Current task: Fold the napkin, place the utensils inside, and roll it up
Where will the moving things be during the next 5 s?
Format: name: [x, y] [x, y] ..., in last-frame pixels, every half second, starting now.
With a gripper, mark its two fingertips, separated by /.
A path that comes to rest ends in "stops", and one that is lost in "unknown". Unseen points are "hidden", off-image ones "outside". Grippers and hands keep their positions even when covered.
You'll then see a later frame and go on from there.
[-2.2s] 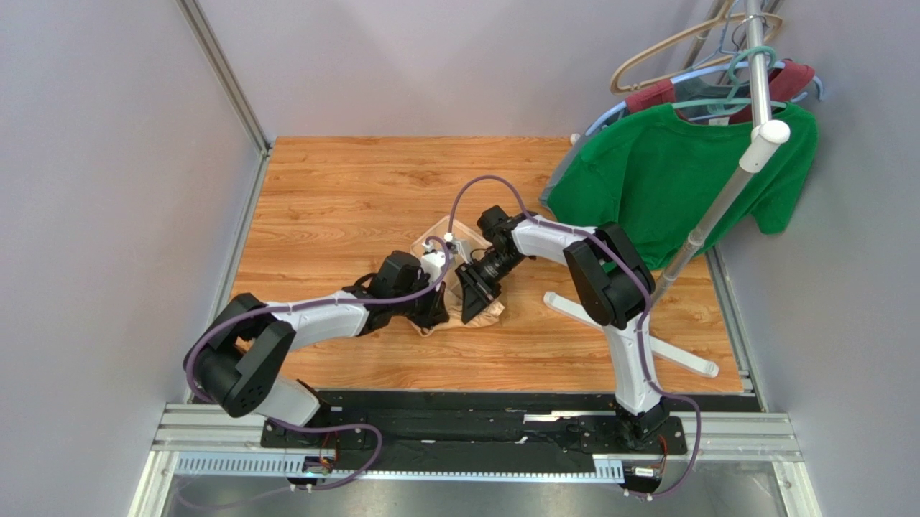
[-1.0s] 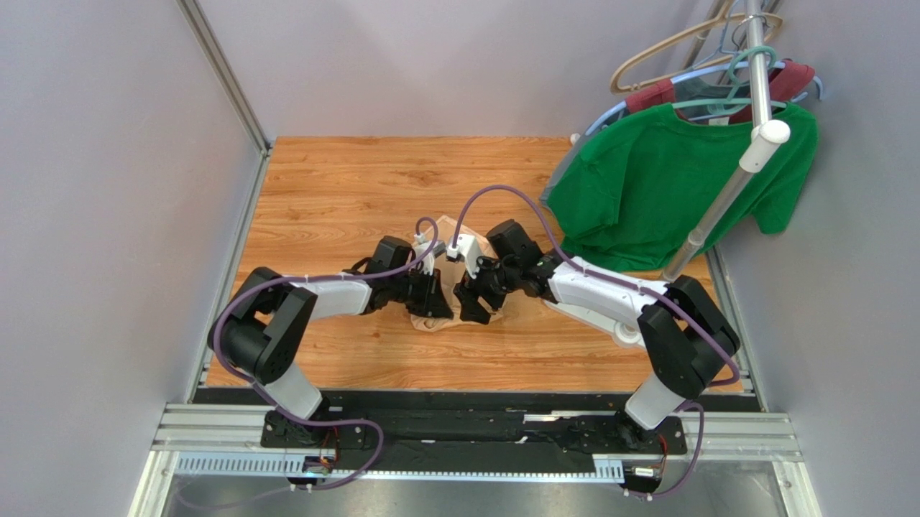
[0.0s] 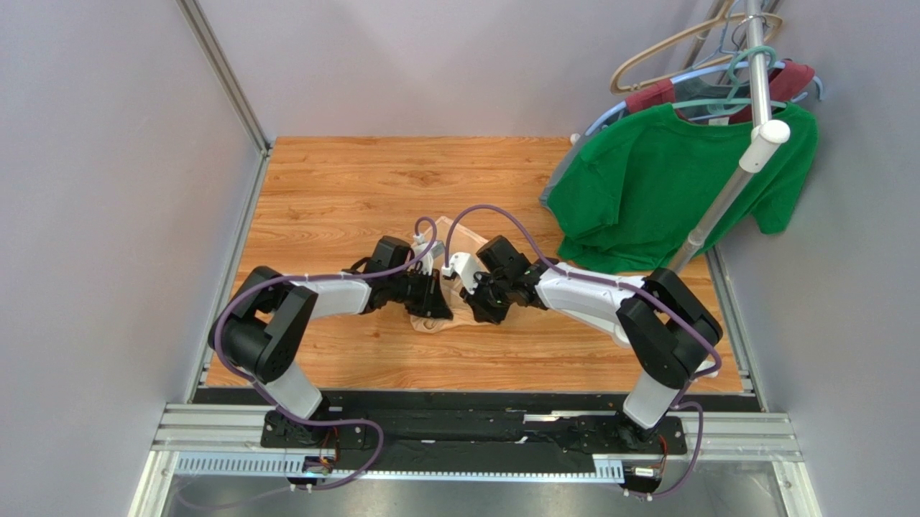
robot's left gripper: [451, 316]/[451, 316] [429, 300]/[443, 305] [417, 303]/[433, 310] [415, 308]/[429, 314] [420, 309]/[436, 317] [431, 306]/[446, 318] [430, 320]/[441, 328] [433, 321]/[433, 321] [439, 322]/[439, 322] stops
robot's right gripper: [477, 318]/[478, 318] [472, 318]/[472, 318] [471, 319]/[471, 319] [471, 321]/[471, 321] [471, 321]/[472, 321] [471, 323]/[471, 323] [471, 325]/[471, 325] [471, 324]/[471, 324] [470, 321]/[481, 313] [480, 306]/[500, 286] [485, 319]/[506, 300]

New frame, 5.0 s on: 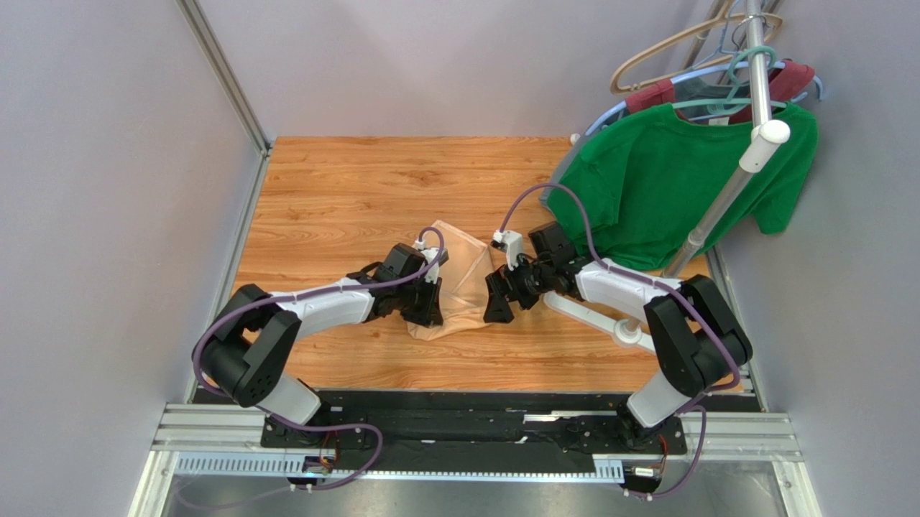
robot's left gripper: [441, 322]/[441, 322] [442, 322]/[442, 322] [443, 322]/[443, 322] [421, 313]/[433, 317] [433, 308]/[447, 317] [458, 312]/[470, 326] [466, 314]/[479, 332] [467, 316]/[479, 333] [475, 323]/[479, 328] stops
robot's right gripper: [485, 318]/[506, 300] [481, 314]/[499, 298] [486, 309]/[491, 305] [488, 312]/[490, 310] [489, 312]/[491, 311] [492, 312]/[495, 312] [496, 312]/[498, 312] [495, 311]/[498, 311] [498, 308]/[500, 308] [494, 299]/[507, 302] [504, 303]/[519, 303]

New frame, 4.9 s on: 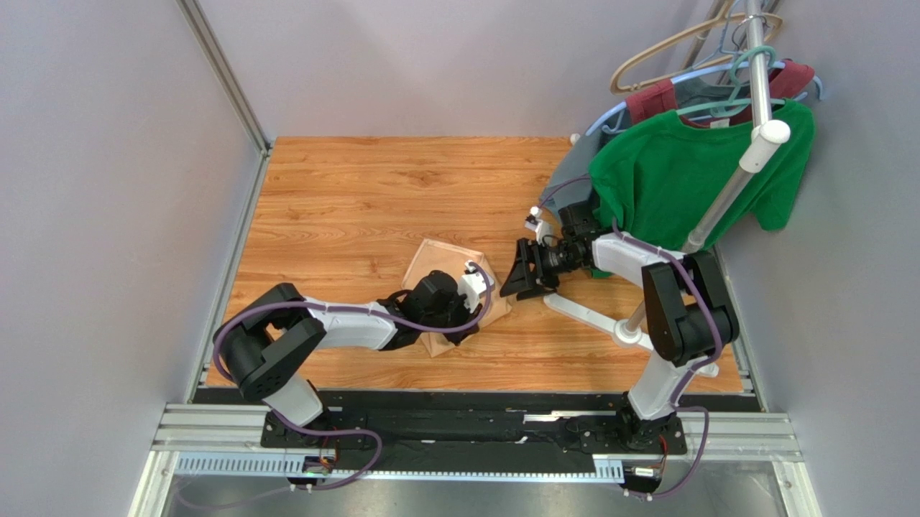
peach cloth napkin: [453, 293] [449, 299] [439, 306] [433, 311] [431, 313] [431, 309] [438, 302] [441, 294] stops
green t-shirt: [694, 180] [686, 189] [674, 185] stops
robot's left gripper: [476, 327]/[478, 329] [474, 330]/[475, 332] [469, 331]/[470, 332] [463, 337]/[464, 338] [461, 340]/[462, 340] [457, 339]/[458, 339] [456, 334]/[458, 335] [435, 319]/[451, 323] [429, 309]/[447, 312] [405, 286]/[428, 287] [383, 290]/[408, 288]
robot's right gripper: [500, 294]/[515, 297] [494, 312]/[508, 301] [474, 341]/[486, 312] [465, 343]/[474, 310] [461, 348]/[465, 314] [457, 343]/[459, 317] [460, 341]/[462, 325] [457, 338]/[458, 330] stops

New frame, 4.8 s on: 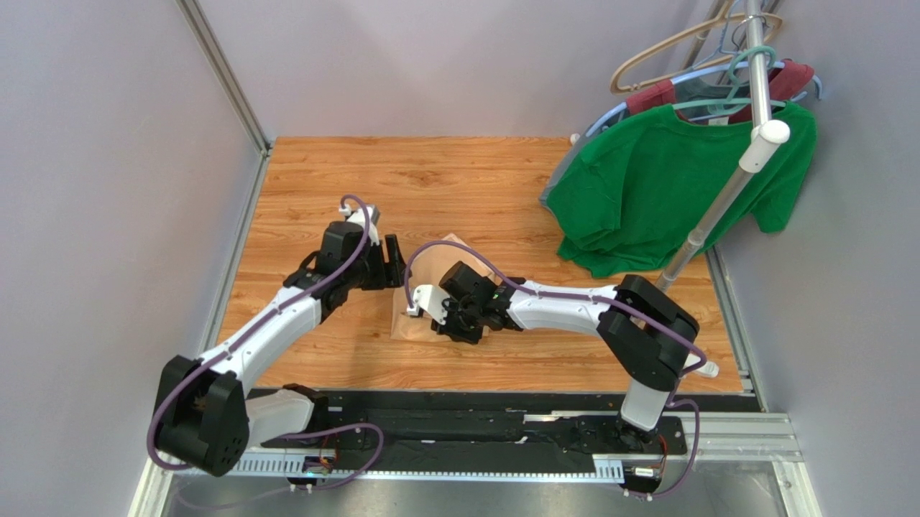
peach cloth napkin: [444, 292] [446, 292] [446, 292] [447, 292] [448, 290] [451, 291] [458, 296] [470, 301] [477, 303] stops
robot's left gripper: [384, 274]/[410, 272] [388, 314]/[411, 310] [397, 314]/[411, 312] [399, 319]/[413, 317] [399, 321]/[400, 320] [381, 321]/[405, 317] [399, 295]/[421, 298] [437, 311]/[453, 321] [452, 320]/[466, 332] [458, 327]/[467, 336] [464, 335]/[466, 337]
robot's right gripper: [456, 339]/[457, 335] [457, 339]/[458, 335] [457, 339]/[458, 335] [457, 339]/[458, 334] [457, 338]/[458, 334] [456, 339]/[457, 335] [462, 339]/[463, 336] [469, 343]/[470, 342] [471, 343]/[472, 342] stops

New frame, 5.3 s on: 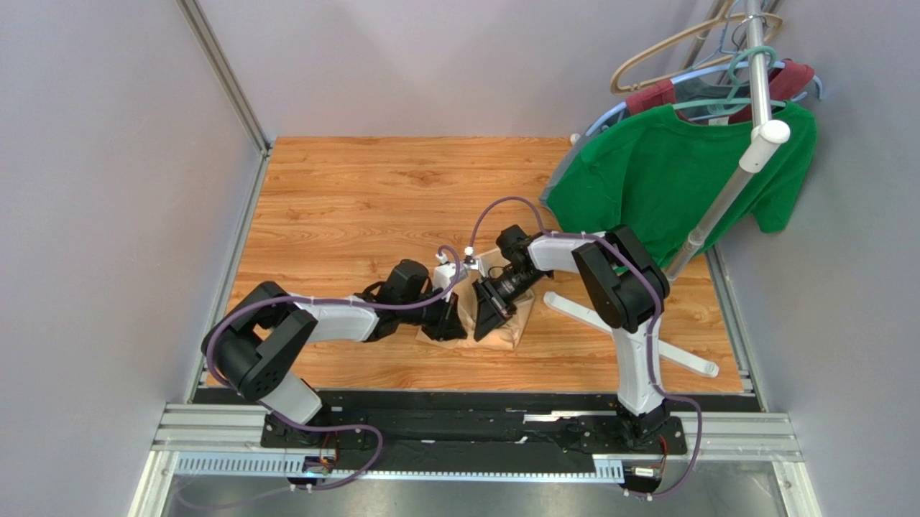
peach cloth napkin: [483, 304] [483, 307] [483, 309] [482, 309] [478, 309] [471, 309] [463, 309] [458, 312] [458, 314] [467, 316] [472, 316]
robot's left gripper: [466, 336]/[466, 336] [470, 339]/[470, 339] [474, 341]/[474, 341] [470, 342]/[470, 342] [467, 342]/[467, 342] [457, 337]/[466, 339] [438, 327]/[455, 330] [424, 312]/[442, 315] [417, 304]/[438, 309] [417, 312]/[435, 320] [421, 322]/[437, 330]
robot's right gripper: [477, 337]/[478, 336] [487, 314]/[496, 303] [482, 346]/[493, 326] [480, 353]/[490, 331] [477, 354]/[484, 339] [470, 348]/[471, 347] [458, 344]/[458, 343] [455, 346]/[456, 344] [459, 351]/[459, 350] [464, 352]/[465, 352] [471, 350]/[472, 350]

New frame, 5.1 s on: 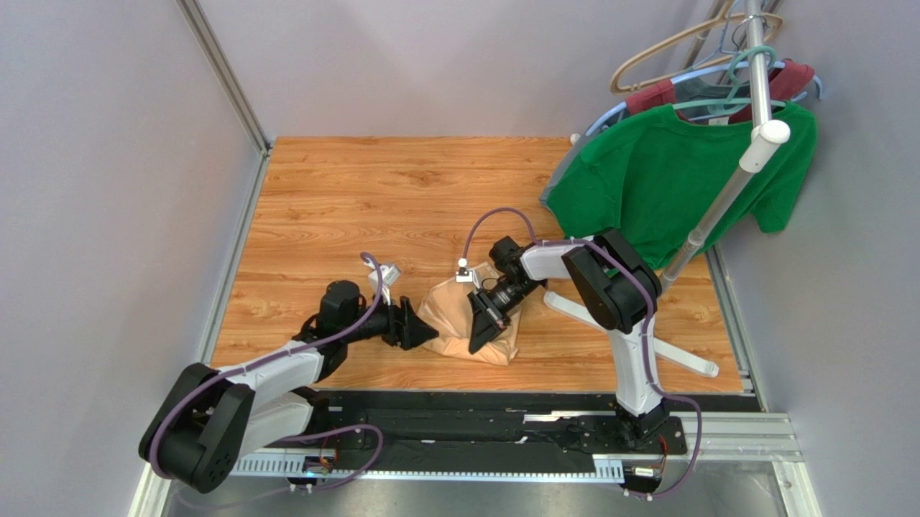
robot's left gripper: [422, 324]/[438, 332] [426, 329]/[439, 336] [428, 334]/[429, 334] [430, 329]/[430, 329] [437, 325]/[437, 325] [440, 325]/[440, 325] [440, 326]/[440, 326] [440, 326]/[440, 326] [429, 311]/[437, 312] [409, 318]/[426, 320] [409, 320]/[423, 321]
robot's right gripper: [472, 350]/[472, 350] [474, 349]/[474, 349] [474, 348]/[474, 349] [474, 346]/[475, 346] [477, 329]/[485, 325] [481, 323]/[491, 310] [484, 345]/[492, 335] [485, 350]/[490, 345] [473, 349]/[474, 348] stops

